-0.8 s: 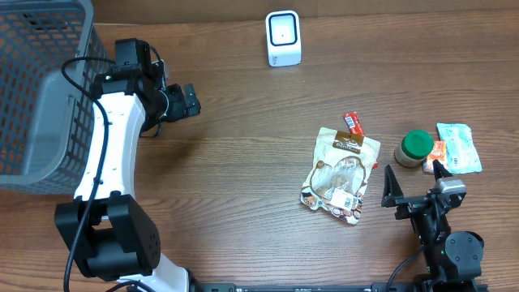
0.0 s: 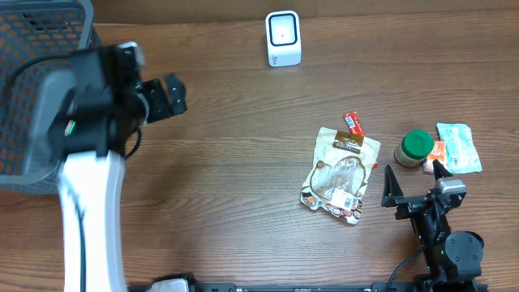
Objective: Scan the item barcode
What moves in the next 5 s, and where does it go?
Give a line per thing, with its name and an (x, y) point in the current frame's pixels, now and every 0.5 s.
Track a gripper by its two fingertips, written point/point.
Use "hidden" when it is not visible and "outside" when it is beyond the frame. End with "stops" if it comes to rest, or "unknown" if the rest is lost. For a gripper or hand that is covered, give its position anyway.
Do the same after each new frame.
robot's left gripper: (137, 101)/(180, 89) (102, 125)/(158, 115) (125, 171)/(176, 163) (138, 187)/(186, 183) (115, 164)/(173, 169) (140, 158)/(189, 162) (160, 170)/(201, 168) stops

